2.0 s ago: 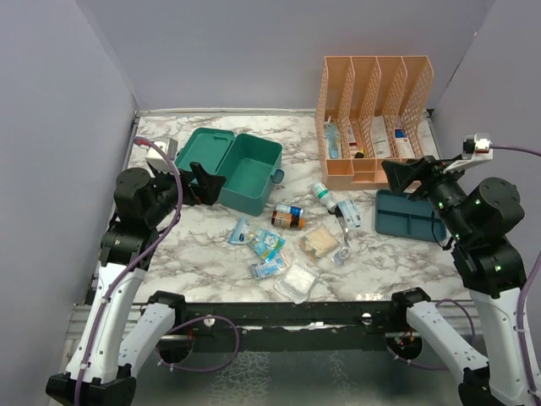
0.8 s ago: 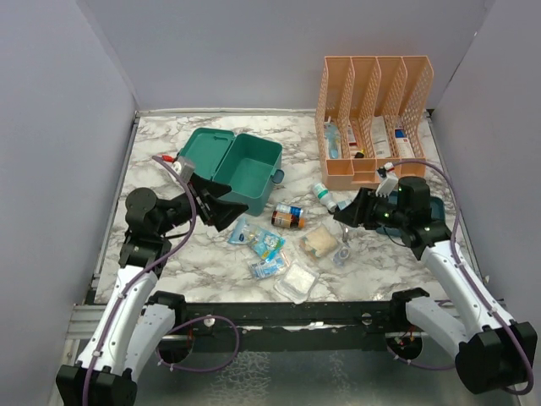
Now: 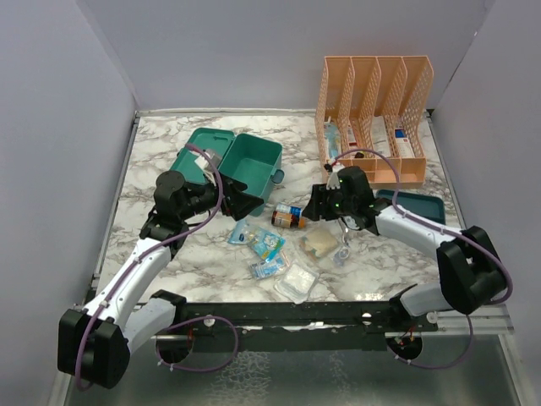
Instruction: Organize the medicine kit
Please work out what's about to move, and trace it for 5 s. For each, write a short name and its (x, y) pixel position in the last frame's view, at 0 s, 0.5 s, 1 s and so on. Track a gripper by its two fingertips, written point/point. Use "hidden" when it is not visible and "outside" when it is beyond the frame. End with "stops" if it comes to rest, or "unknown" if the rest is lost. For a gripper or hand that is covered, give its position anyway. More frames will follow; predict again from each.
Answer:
brown bottle with orange cap: (288, 221) (288, 221) (288, 221) (286, 222) (285, 216) (287, 219) (287, 222) (288, 226) (289, 229) (290, 217) (267, 161)
robot's left gripper: (249, 186)/(263, 199) (246, 180)/(261, 195) (244, 178)/(260, 193) (241, 179)/(259, 196) (242, 179)/(259, 205) (270, 196)/(280, 226) (284, 215)/(282, 242) (293, 224)/(288, 240) (291, 229)/(288, 241) (287, 218)/(293, 231) (272, 166)/(284, 168)
robot's right gripper: (302, 213)/(314, 211) (290, 221)/(300, 213) (289, 229)/(295, 219) (291, 230)/(295, 225) (290, 223)/(294, 217) (293, 232)/(298, 228) (293, 236)/(298, 234) (293, 240)/(297, 239) (292, 240)/(300, 239) (311, 210)/(322, 207) (318, 194)/(331, 194)

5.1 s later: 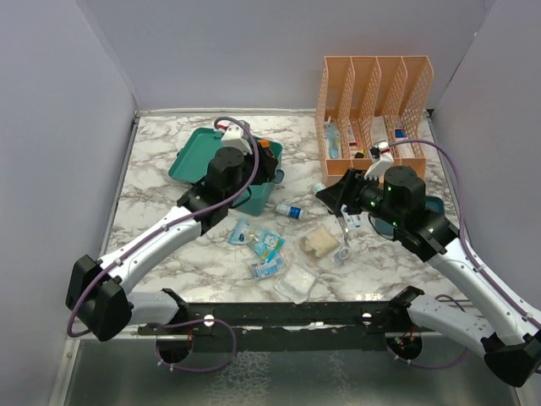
brown bottle with orange cap: (264, 153) hidden hidden hidden hidden (264, 164) stops
robot's left gripper: (264, 161)/(276, 160) (248, 165)/(257, 158) (257, 161)/(264, 153) (259, 171)/(269, 162) (258, 167)/(270, 158) (252, 161)/(268, 151) (255, 159)/(264, 154) (265, 167)/(272, 164) (260, 171)/(272, 167) (249, 153)/(266, 149) (241, 184)/(253, 184)
robot's right gripper: (318, 193)/(331, 193) (320, 189)/(332, 190) (315, 193)/(326, 195) (311, 195)/(320, 198) (308, 195)/(317, 198) (307, 196)/(316, 198) (308, 197)/(315, 199) (310, 199)/(317, 201) (318, 202)/(326, 204) (328, 207)/(344, 206) (326, 207)/(340, 204)

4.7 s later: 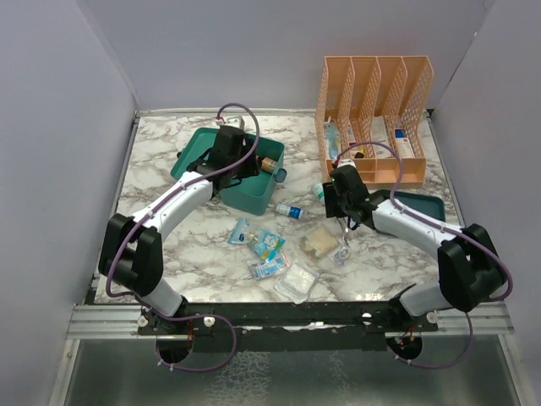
white bottle with green label: (325, 197) hidden (322, 197) (317, 190) (304, 195) (296, 203) (292, 209) (292, 213) (292, 218) (292, 215) (294, 206)
robot's left gripper: (244, 168)/(257, 167) (241, 187)/(253, 186) (248, 195)/(259, 195) (242, 189)/(256, 190) (255, 165)/(270, 175) (280, 188)/(284, 221) (294, 199)/(289, 230) (296, 207)/(290, 228) (296, 213)/(292, 225) (295, 218)/(295, 233) (296, 201)/(305, 213)
robot's right gripper: (329, 208)/(346, 205) (322, 207)/(335, 203) (323, 205)/(330, 202) (318, 202)/(326, 200) (308, 208)/(315, 206) (299, 217)/(304, 217) (297, 220)/(301, 220) (296, 224)/(300, 224) (298, 227)/(303, 228) (304, 205)/(312, 199) (306, 195)/(316, 189)

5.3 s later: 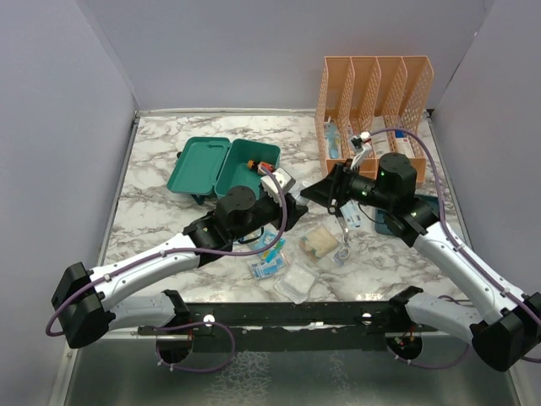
white bottle with green label: (297, 198) (297, 200) (296, 200) (295, 200) (283, 190) (264, 177) (258, 178) (256, 178) hidden hidden (259, 183)
robot's left gripper: (298, 198)/(308, 208) (297, 199)/(307, 207) (284, 194)/(308, 210) (289, 197)/(305, 206) (289, 198)/(299, 202) (251, 173)/(262, 169) (251, 170)/(261, 163) (252, 181)/(261, 174) (251, 186)/(265, 175) (255, 182)/(268, 173) (250, 176)/(269, 167)
robot's right gripper: (303, 190)/(311, 187) (301, 185)/(305, 184) (296, 180)/(300, 178) (293, 187)/(298, 184) (290, 185)/(300, 179) (306, 177)/(320, 175) (307, 185)/(321, 185) (308, 187)/(322, 188) (316, 182)/(332, 184) stops

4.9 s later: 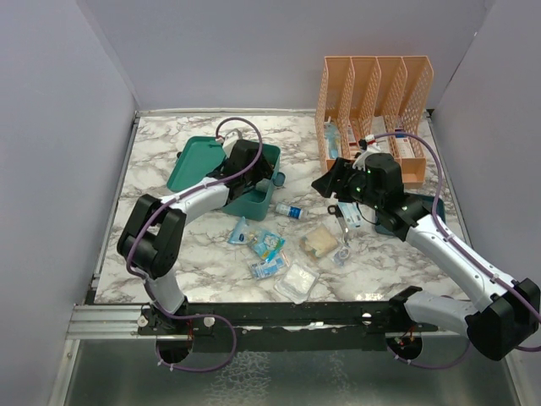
small white roll with blue label: (291, 211) (291, 211) (291, 211) (291, 211) (291, 211) (291, 211) (291, 211) (292, 210) (297, 210) (295, 180) (289, 172)
robot's left gripper: (252, 176)/(269, 166) (245, 171)/(263, 166) (248, 182)/(264, 179) (258, 183)/(268, 181) (247, 178)/(265, 174) (232, 160)/(253, 157) (220, 167)/(242, 168) (220, 165)/(242, 166) (235, 167)/(255, 169) (259, 161)/(274, 166) (277, 161)/(286, 164)
robot's right gripper: (314, 183)/(330, 185) (314, 183)/(330, 185) (314, 185)/(329, 187) (314, 188)/(329, 190) (311, 190)/(326, 190) (300, 211)/(313, 205) (290, 212)/(299, 204) (294, 215)/(299, 210) (301, 219)/(305, 216) (298, 190)/(301, 188) (292, 182)/(294, 180)

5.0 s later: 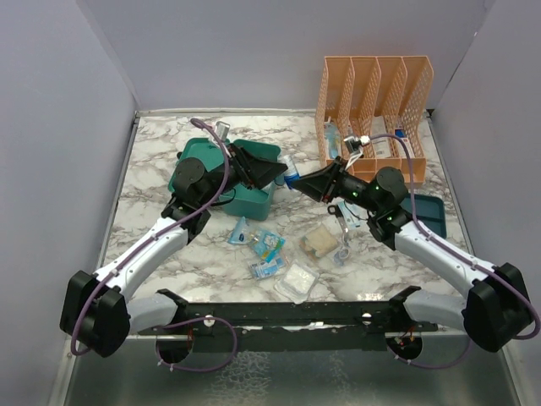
small white roll with blue label: (289, 172) (285, 169) (283, 170) (272, 174) (254, 183) (253, 184) (246, 164) (245, 165) (239, 172) (236, 176) (235, 178)
robot's left gripper: (278, 162)/(287, 165) (287, 173)/(293, 174) (288, 174)/(291, 175) (277, 174)/(282, 176) (254, 186)/(260, 188) (252, 184)/(258, 186) (246, 160)/(252, 161) (242, 163)/(248, 165) (236, 173)/(242, 175) (235, 170)/(242, 173) (236, 180)/(244, 183)
robot's right gripper: (292, 182)/(294, 180) (289, 184)/(290, 182) (287, 188)/(291, 184) (304, 188)/(313, 183) (325, 195)/(337, 196) (321, 198)/(334, 200) (320, 192)/(333, 193) (325, 196)/(337, 197) (324, 201)/(336, 201) (320, 199)/(331, 200) (319, 200)/(330, 201)

